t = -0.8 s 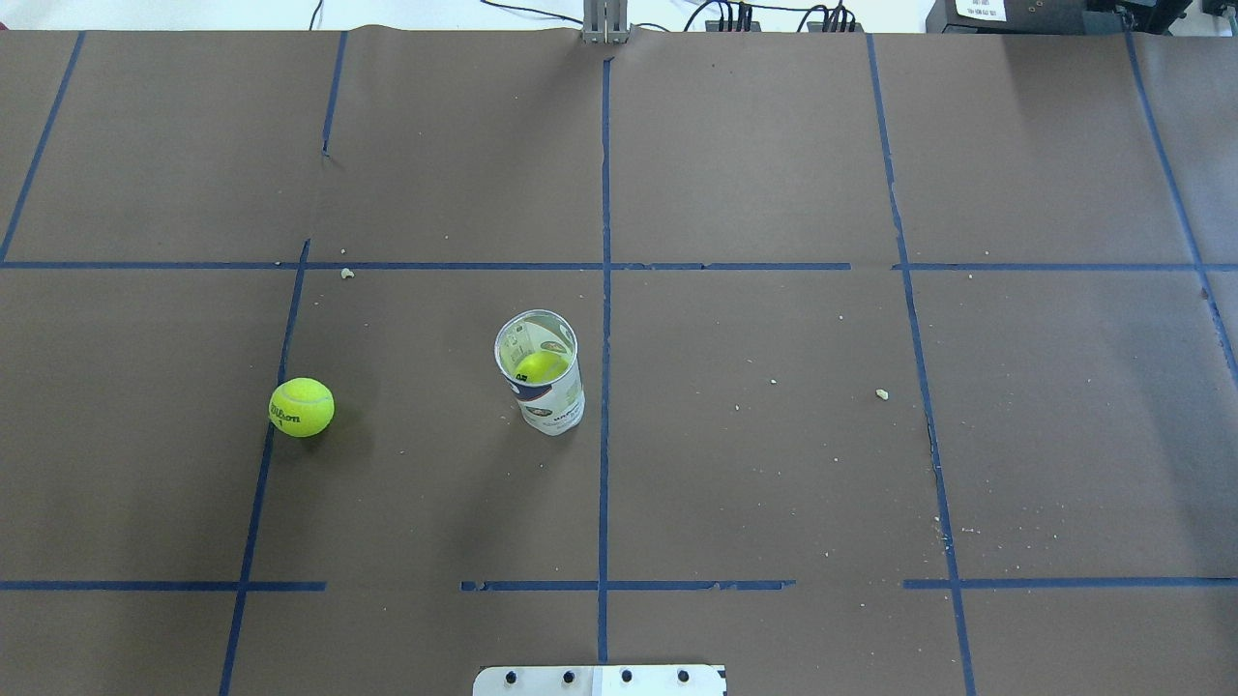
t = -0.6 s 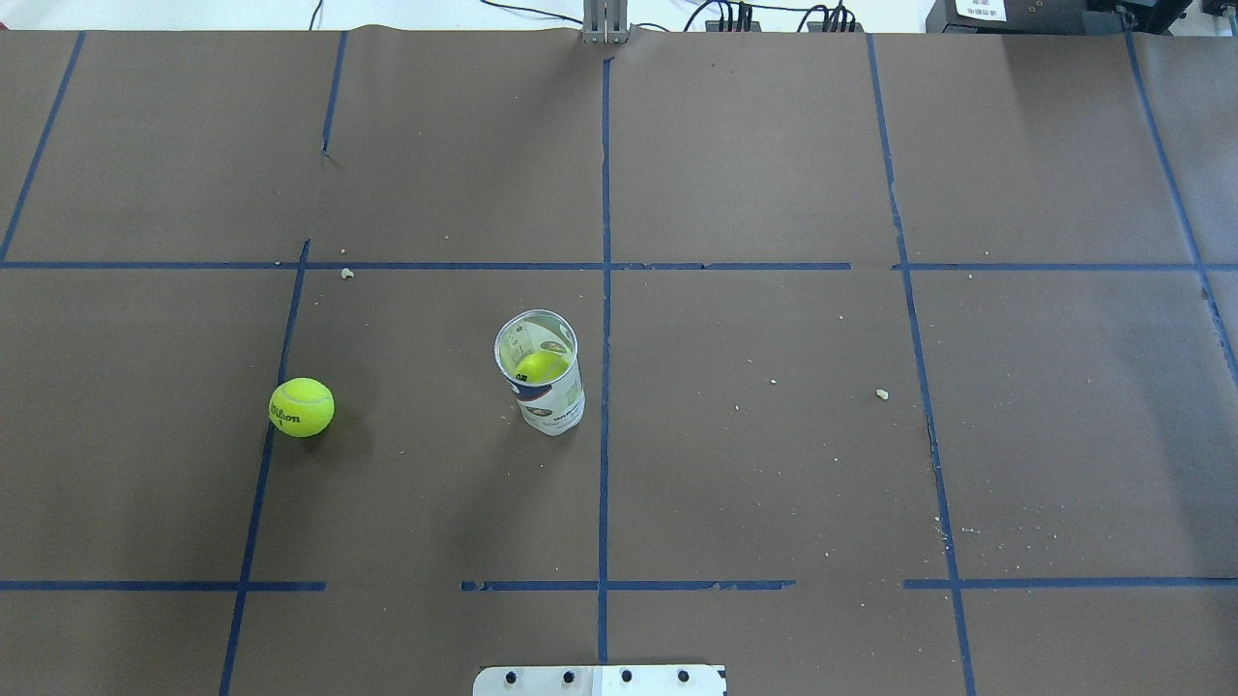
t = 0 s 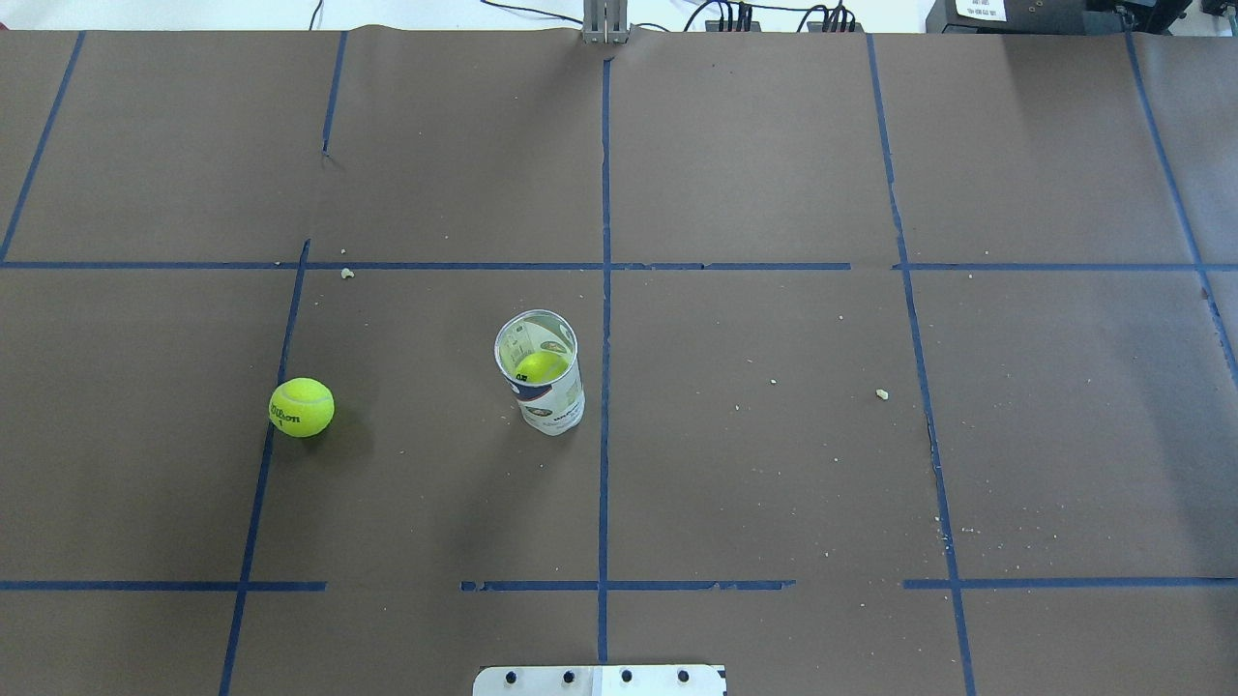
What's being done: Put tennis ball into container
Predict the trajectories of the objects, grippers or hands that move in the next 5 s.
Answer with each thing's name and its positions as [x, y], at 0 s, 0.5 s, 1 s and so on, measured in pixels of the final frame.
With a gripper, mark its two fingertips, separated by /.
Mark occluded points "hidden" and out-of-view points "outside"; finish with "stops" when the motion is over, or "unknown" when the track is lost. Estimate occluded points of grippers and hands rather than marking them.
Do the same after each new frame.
yellow tennis ball: [302, 406] [302, 406] [302, 406] [302, 406] [302, 406] [302, 406] [302, 406] [304, 406] [306, 395] [332, 354] [376, 314]
black robot gripper: outside outside outside [43, 273]/[130, 288] [108, 311]/[195, 320] [202, 373]/[286, 377] [246, 395]/[327, 395] [267, 404]/[336, 403] [275, 397]/[338, 395] [298, 356]/[368, 351] [339, 319]/[416, 308]

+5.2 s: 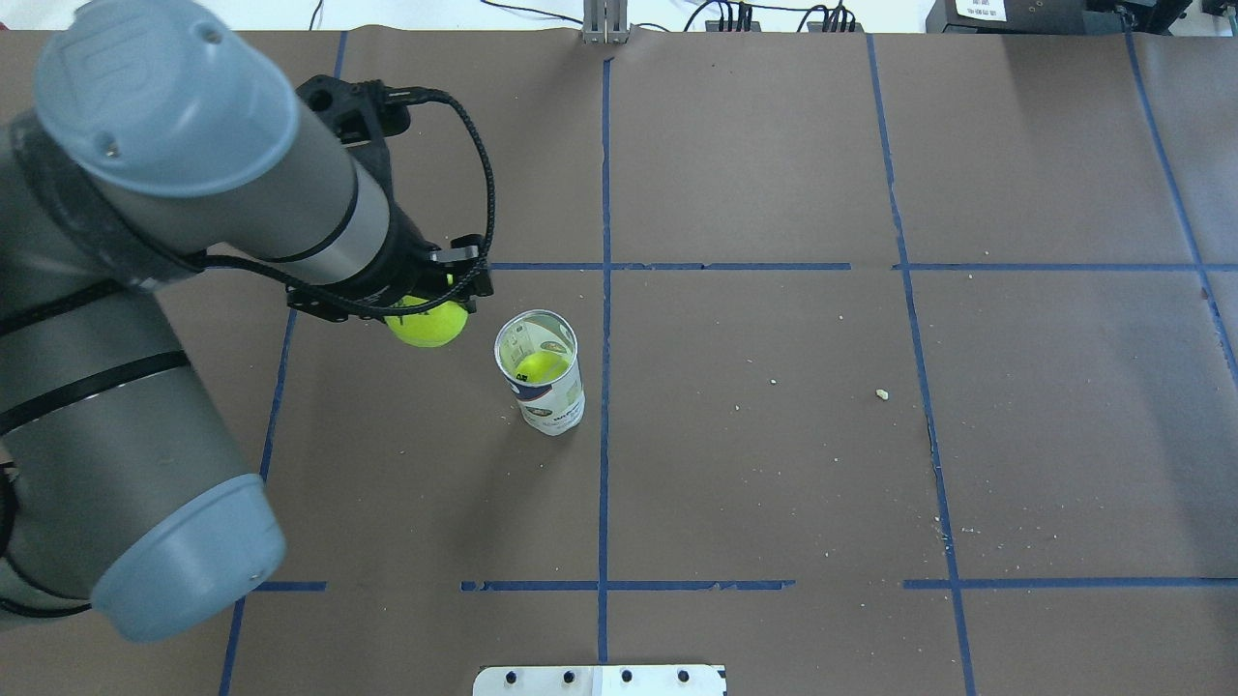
yellow tennis ball: [426, 309] [493, 326] [526, 339] [534, 351] stops
black robot gripper: [387, 317]/[468, 304] [454, 334]/[534, 317] [476, 339]/[564, 321] [468, 336]/[570, 317] [337, 242]/[438, 251] [91, 172]/[163, 199] [0, 155]/[60, 186] outside outside outside outside

